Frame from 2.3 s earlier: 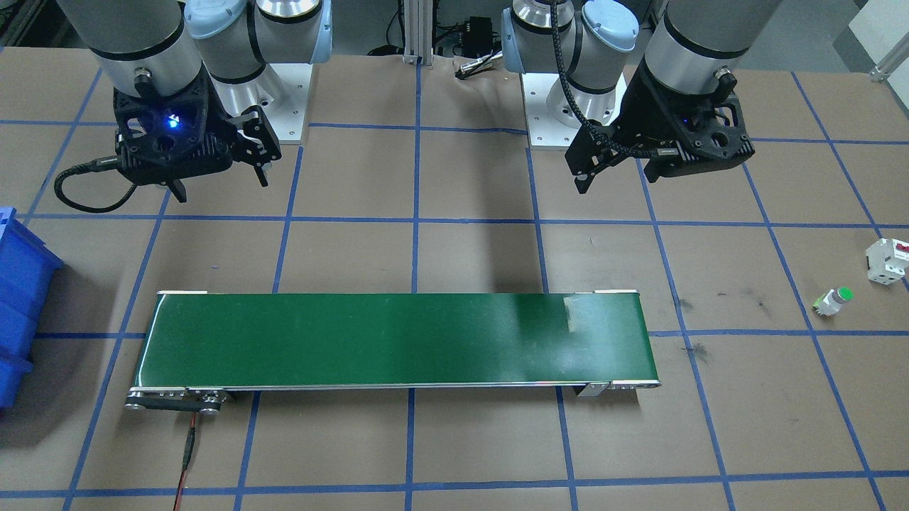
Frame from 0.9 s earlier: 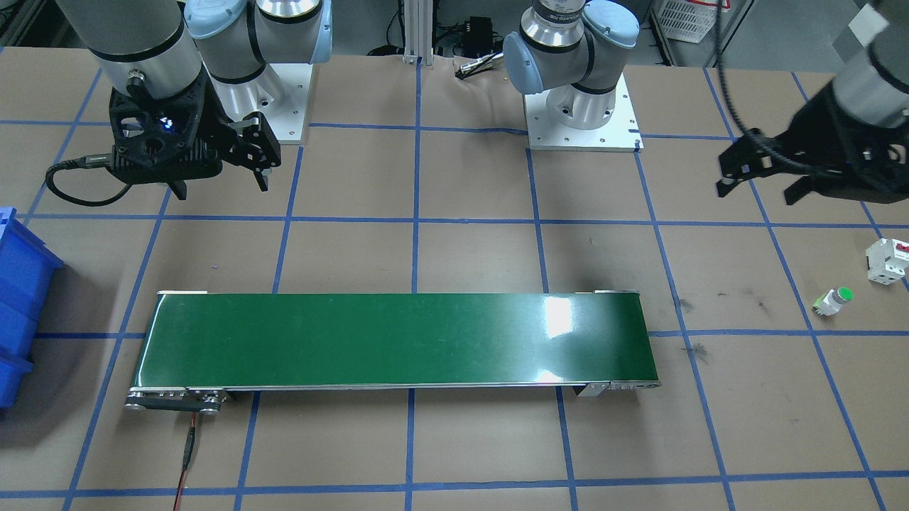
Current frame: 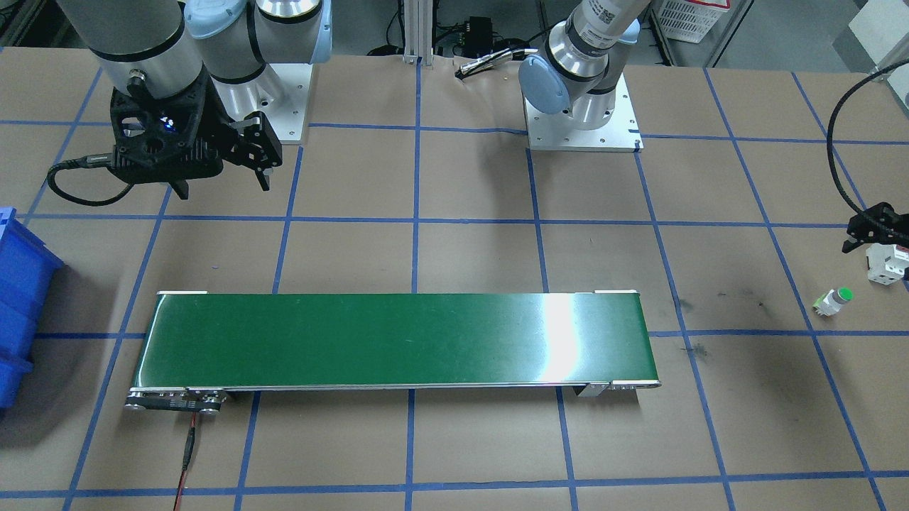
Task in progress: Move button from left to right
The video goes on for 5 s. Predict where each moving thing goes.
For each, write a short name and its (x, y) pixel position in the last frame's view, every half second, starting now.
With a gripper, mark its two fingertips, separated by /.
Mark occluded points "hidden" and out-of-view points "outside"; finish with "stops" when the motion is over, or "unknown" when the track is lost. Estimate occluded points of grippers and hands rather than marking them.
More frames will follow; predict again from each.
green push button with white body: (832, 301) (832, 301) (832, 301) (833, 299) (834, 292) (836, 284) (796, 282) (724, 285) (680, 288) hidden hidden
right gripper: (845, 251)/(903, 257) (834, 265)/(883, 279) (822, 279)/(864, 301) (815, 288)/(850, 313) (820, 283)/(851, 302) (825, 278)/(852, 290) (786, 278)/(812, 286) (713, 282)/(740, 288) (668, 284)/(695, 291) (648, 297)/(680, 309) (620, 308)/(651, 323)

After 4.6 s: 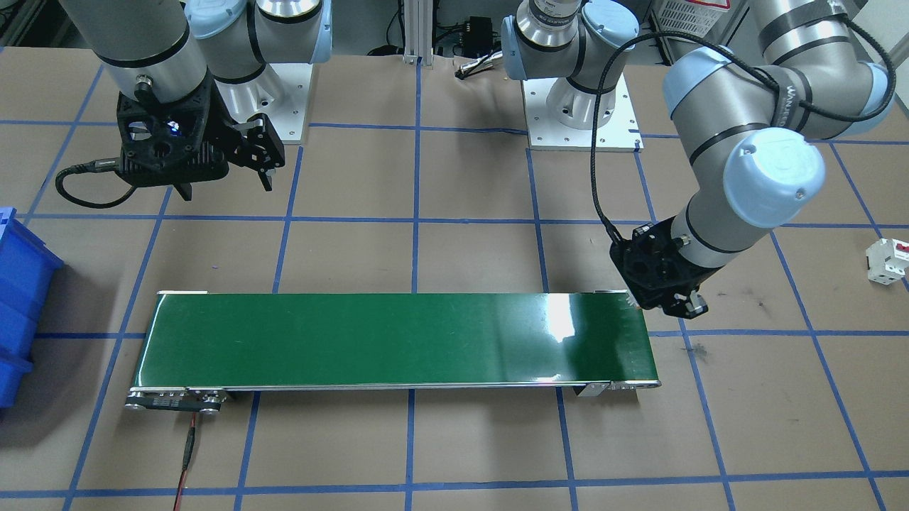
green push button with white body: hidden hidden (591, 326) (579, 327) (564, 328) (546, 328) (526, 328) (502, 328) (484, 328) (467, 328) (449, 328)
left gripper: (189, 199)/(268, 190) (189, 199)/(268, 190) (189, 199)/(268, 190) (189, 199)/(268, 190) (189, 199)/(268, 190) (187, 200)/(268, 191) (187, 202)/(268, 193) (190, 208)/(270, 199) (186, 211)/(267, 202) (182, 213)/(264, 205) (179, 221)/(263, 212)
right gripper: (646, 299)/(679, 312) (616, 309)/(647, 325) (586, 319)/(615, 338) (573, 317)/(608, 346) (565, 312)/(608, 353) (580, 301)/(622, 333) (591, 282)/(635, 302) (584, 251)/(639, 259) (588, 225)/(653, 230) (594, 201)/(669, 203) (599, 178)/(683, 177)

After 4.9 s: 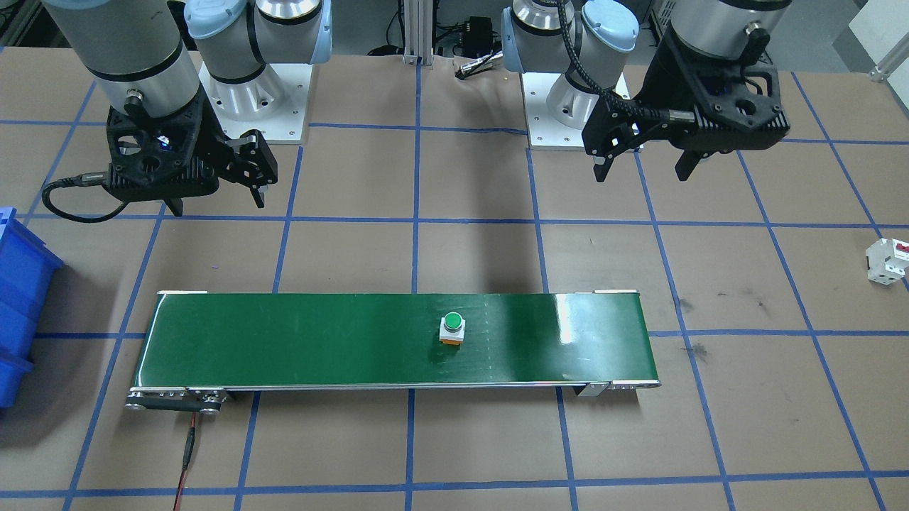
green push button with white body: (452, 328) (430, 328) (409, 329) (387, 329) (366, 329) (344, 329) (325, 330) (307, 331) (288, 332) (237, 346) hidden
left gripper: (178, 216)/(261, 207) (190, 255)/(271, 246) (202, 295)/(281, 286) (217, 325)/(294, 315) (240, 329)/(313, 319) (263, 333)/(333, 323) (274, 337)/(332, 326) (275, 340)/(317, 328) (277, 343)/(302, 330) (227, 356)/(251, 344) outside
right gripper: (599, 180)/(683, 179) (593, 164)/(678, 163) (587, 147)/(673, 148) (582, 134)/(669, 135) (583, 129)/(670, 132) (584, 124)/(670, 128) (583, 124)/(670, 128) (583, 126)/(669, 130) (582, 129)/(668, 132) (584, 146)/(670, 150) (591, 167)/(678, 168)

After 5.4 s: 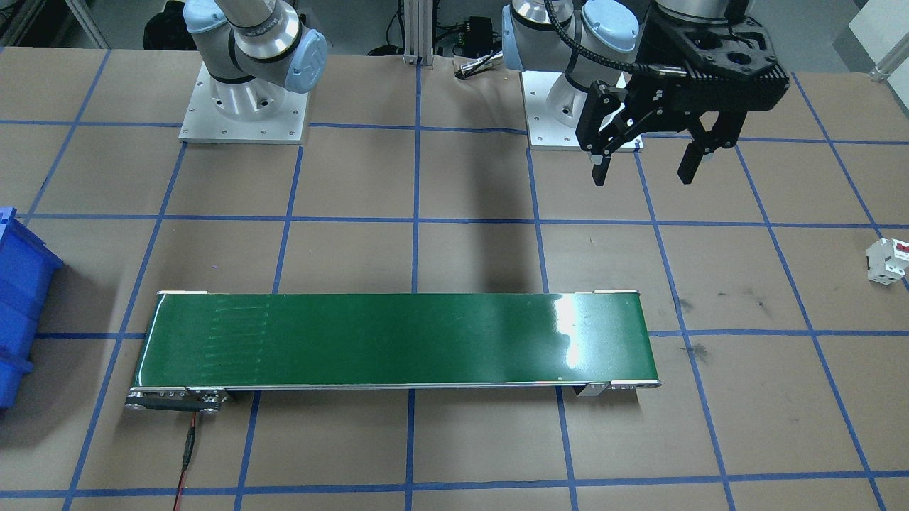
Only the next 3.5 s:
right gripper: (598, 185)/(686, 183) (604, 178)/(690, 175) (609, 172)/(695, 167) (612, 174)/(695, 166) (613, 172)/(696, 165) (607, 173)/(690, 168) (595, 178)/(677, 174) (583, 184)/(664, 179)

